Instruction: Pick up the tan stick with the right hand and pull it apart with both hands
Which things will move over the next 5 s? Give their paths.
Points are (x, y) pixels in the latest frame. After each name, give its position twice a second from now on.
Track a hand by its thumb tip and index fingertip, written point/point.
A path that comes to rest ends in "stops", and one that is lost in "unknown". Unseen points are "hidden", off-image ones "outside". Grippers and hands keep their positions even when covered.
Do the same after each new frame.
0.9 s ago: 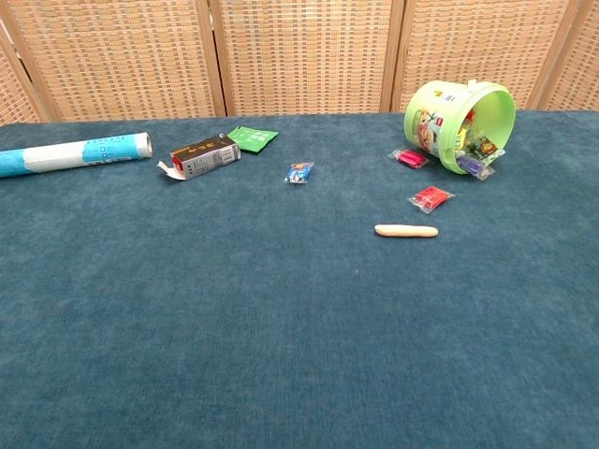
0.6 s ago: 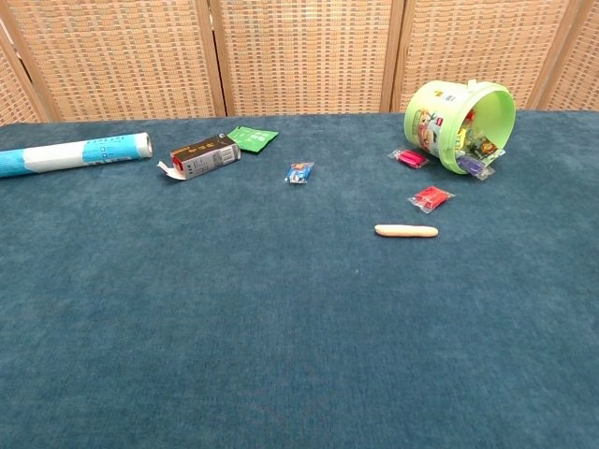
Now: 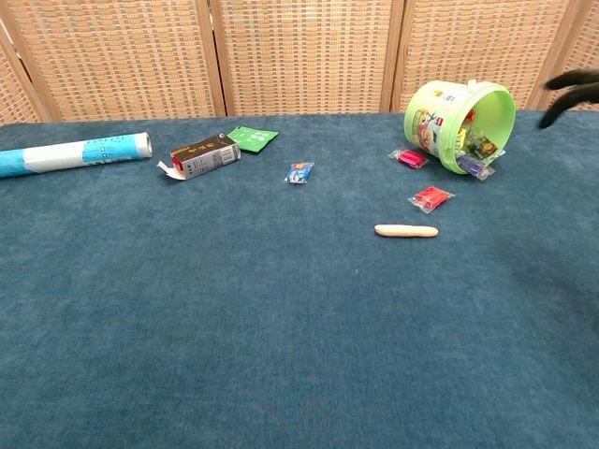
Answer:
tan clay stick: (406, 231) (406, 231) (406, 231) (406, 231) (406, 231) (408, 233) (396, 230) (339, 211) (232, 187) (191, 188) (197, 194)
right robot hand: (585, 159)/(541, 126) (431, 208)/(410, 181) (417, 236)/(404, 217) (418, 237)/(407, 223) (419, 237)/(412, 225) (419, 237)/(413, 227) (406, 234)/(402, 224) (352, 219)/(349, 207) (251, 198)/(252, 188) (212, 200)/(214, 189) (217, 206)/(220, 195)
left robot hand: outside outside outside outside outside outside outside outside (22, 159)/(81, 22) (146, 196)/(202, 120) (183, 207)/(217, 164)

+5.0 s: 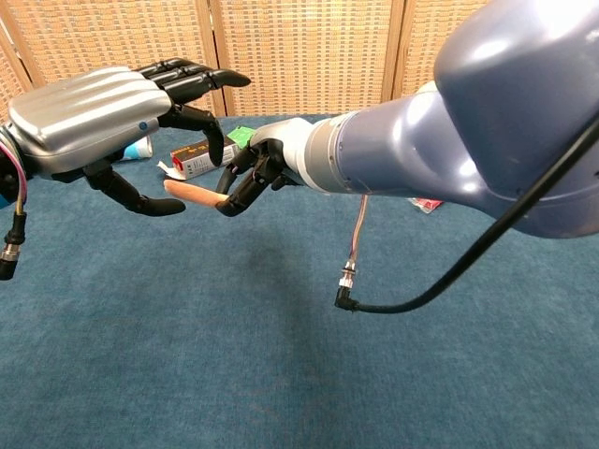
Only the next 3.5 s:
tan clay stick: (197, 194) (201, 193) (203, 199) (210, 201) (217, 200) (220, 195) (195, 169) (122, 126)
right robot hand: (217, 206)/(220, 195) (223, 205)/(226, 195) (223, 212)/(226, 201) (227, 216)/(230, 204) (233, 215)/(236, 202) (243, 209)/(247, 198) (267, 196)/(271, 185) (302, 185)/(306, 175)
left robot hand: (183, 207)/(217, 164) (187, 212)/(218, 174) (199, 213)/(222, 185) (209, 213)/(224, 194) (217, 209)/(227, 198) (212, 201)/(221, 191) (170, 166)/(178, 157) (109, 128)/(117, 118)

